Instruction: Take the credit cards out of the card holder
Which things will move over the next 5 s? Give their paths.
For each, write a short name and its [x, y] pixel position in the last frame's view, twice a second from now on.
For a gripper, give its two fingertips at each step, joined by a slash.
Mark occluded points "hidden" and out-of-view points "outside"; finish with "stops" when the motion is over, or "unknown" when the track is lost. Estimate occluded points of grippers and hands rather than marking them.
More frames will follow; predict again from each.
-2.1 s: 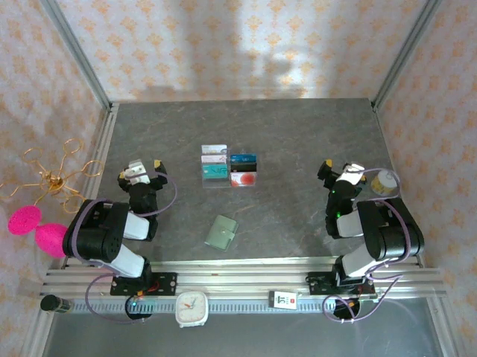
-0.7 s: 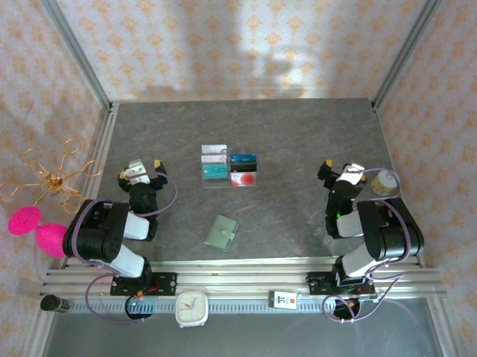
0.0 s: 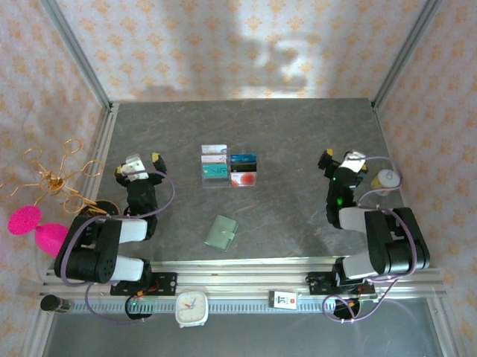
robot's left gripper: [126, 164]/[152, 155] [128, 146]/[153, 134] [151, 149]/[176, 140] [162, 170]/[178, 166] [172, 171]/[180, 168] [213, 188]/[221, 187] [207, 223]/[217, 222] [204, 229]/[217, 228] [214, 234]/[221, 233] [216, 234]/[224, 232] [211, 232]/[222, 229]
robot's right gripper: [332, 152]/[357, 162] [339, 140]/[355, 159] [291, 154]/[309, 165] [270, 174]/[289, 179] [265, 180]/[283, 185] [251, 202]/[267, 204] [240, 227]/[248, 227] [234, 231]/[241, 232] [233, 230]/[237, 231] [233, 231]/[236, 231] [233, 230]/[233, 230]

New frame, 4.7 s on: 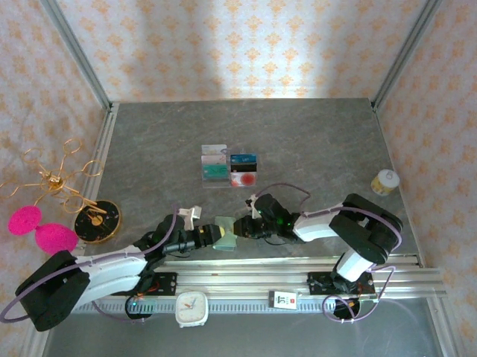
green card holder: [225, 234] [221, 232] [220, 223] [219, 213] [218, 205] [223, 210] [229, 209] [229, 207] [230, 208] [236, 215] [239, 220]
robot's left gripper: [215, 234]/[224, 231] [210, 231]/[222, 229] [212, 222]/[222, 222] [216, 213]/[222, 216] [217, 209]/[219, 212] [218, 212]/[219, 212] [227, 213]/[228, 213] [229, 210]/[230, 211] [228, 210]/[229, 210] [232, 216]/[233, 216] [221, 212]/[234, 211]
robot's right gripper: [232, 230]/[236, 231] [233, 229]/[233, 229] [237, 210]/[237, 210] [236, 208]/[236, 208] [230, 199]/[230, 199] [234, 196]/[240, 196] [235, 201]/[247, 202] [230, 202]/[238, 203] [243, 202]/[243, 202] [257, 214]/[257, 214] [256, 218]/[256, 218]

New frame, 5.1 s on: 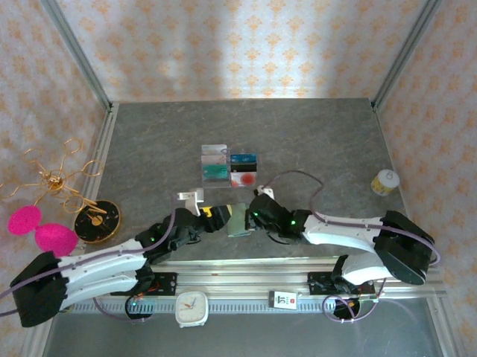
green card holder: [238, 220] [223, 225] [233, 224] [228, 224] [230, 225] [243, 224] [236, 223] stops
robot's left gripper: [216, 208]/[229, 207] [205, 206]/[220, 205] [211, 213]/[223, 213] [201, 206]/[216, 204] [219, 218]/[225, 218] [247, 224]/[247, 224] [237, 211]/[244, 212] [197, 213]/[211, 211] stops
robot's right gripper: [248, 214]/[248, 214] [243, 211]/[243, 211] [268, 221]/[274, 222] [232, 210]/[248, 208] [251, 207]/[261, 207] [269, 213]/[275, 214] [254, 209]/[266, 209] [217, 210]/[234, 207] [221, 221]/[245, 217] [224, 223]/[245, 219] [218, 222]/[243, 217]

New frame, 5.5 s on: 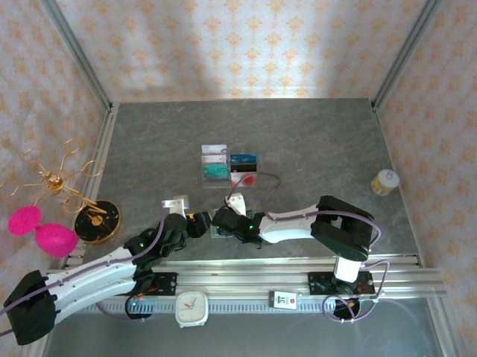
blue credit card: hidden [221, 224] [222, 224] [229, 224] [231, 224] [231, 225] [231, 225] [231, 225] [232, 225] [240, 225] [241, 225]
robot's left gripper: [195, 214]/[208, 213] [208, 221]/[213, 221] [220, 222]/[220, 222] [226, 221]/[226, 221] [233, 225]/[233, 225] [224, 220]/[224, 220] [222, 222]/[222, 222] [223, 222]/[223, 222] [223, 221]/[223, 221] [224, 222]/[224, 222] [234, 226]/[234, 226]
robot's right gripper: [222, 221]/[240, 217] [229, 219]/[236, 218] [229, 220]/[235, 219] [242, 221]/[255, 221] [273, 217]/[284, 219] [237, 219]/[242, 219] [235, 222]/[238, 222] [240, 225]/[243, 225] [239, 225]/[239, 225] [249, 227]/[249, 227] [249, 227]/[249, 227]

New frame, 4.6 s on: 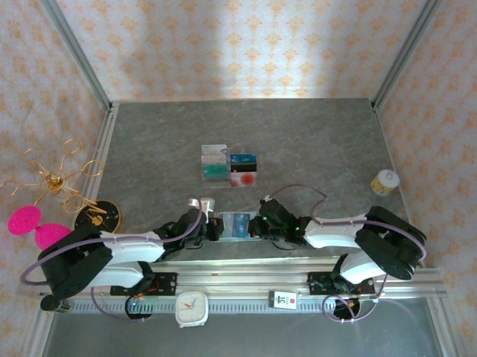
blue credit card: [241, 225] [241, 225] [241, 225] [241, 225] [249, 218] [248, 171] [245, 150] [242, 151] [240, 151] [242, 152] [243, 155]
robot's left gripper: [224, 222]/[224, 222] [234, 226]/[234, 226] [235, 225]/[235, 225] [235, 226]/[236, 226] [236, 226]/[236, 226] [230, 219]/[239, 221] [213, 206]/[232, 208] [202, 192]/[226, 194] [191, 185]/[216, 185] [187, 183]/[213, 183] [186, 182]/[211, 182]
robot's right gripper: [249, 227]/[249, 227] [248, 227]/[250, 227] [243, 225]/[248, 226] [246, 225]/[248, 225] [251, 222]/[251, 222] [252, 177]/[252, 177] [241, 143]/[241, 143] [236, 147]/[236, 147] [244, 149]/[244, 149] stops

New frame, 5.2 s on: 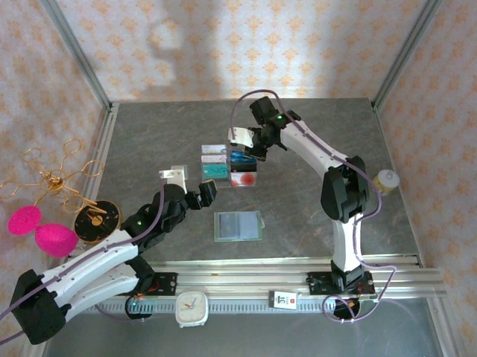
robot's left gripper: [185, 182]/[210, 181] [185, 183]/[211, 182] [186, 183]/[211, 183] [189, 188]/[211, 186] [188, 198]/[208, 195] [190, 200]/[207, 197] [205, 211]/[208, 211] [222, 222]/[222, 222] [239, 222]/[242, 222] [214, 225]/[217, 225] [214, 222]/[218, 222]
robot's right gripper: [245, 153]/[245, 153] [244, 156]/[244, 156] [236, 151]/[239, 141] [230, 165]/[239, 160] [224, 229]/[233, 223] [222, 228]/[228, 225] [227, 226]/[227, 226] [229, 222]/[236, 221] [249, 212]/[254, 212] [234, 217]/[236, 216] [252, 225]/[255, 225]

